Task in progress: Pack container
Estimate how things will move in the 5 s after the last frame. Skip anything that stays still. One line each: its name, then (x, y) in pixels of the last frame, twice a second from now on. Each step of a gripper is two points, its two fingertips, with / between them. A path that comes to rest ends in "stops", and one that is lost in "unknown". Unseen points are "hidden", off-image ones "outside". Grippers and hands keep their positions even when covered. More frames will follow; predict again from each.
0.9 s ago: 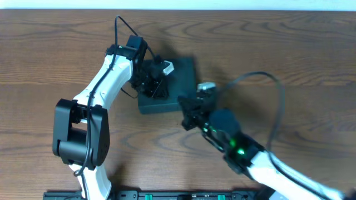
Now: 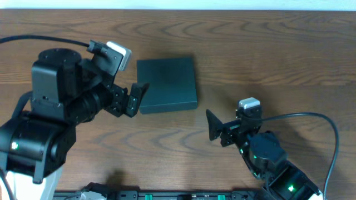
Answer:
robot's left gripper: (116, 67)/(148, 84) (114, 69)/(146, 86) (89, 107)/(126, 125) (94, 124)/(125, 134) (94, 124)/(122, 125) (92, 126)/(120, 125) stops
robot's right gripper: (207, 111)/(236, 103) (214, 132)/(243, 123) (216, 135)/(244, 126) (216, 135)/(244, 126) (216, 135)/(244, 126) (216, 135)/(244, 126) (216, 135)/(244, 126) (216, 135)/(244, 126) (228, 127)/(257, 123) (249, 130)/(280, 131) (245, 133)/(273, 135)

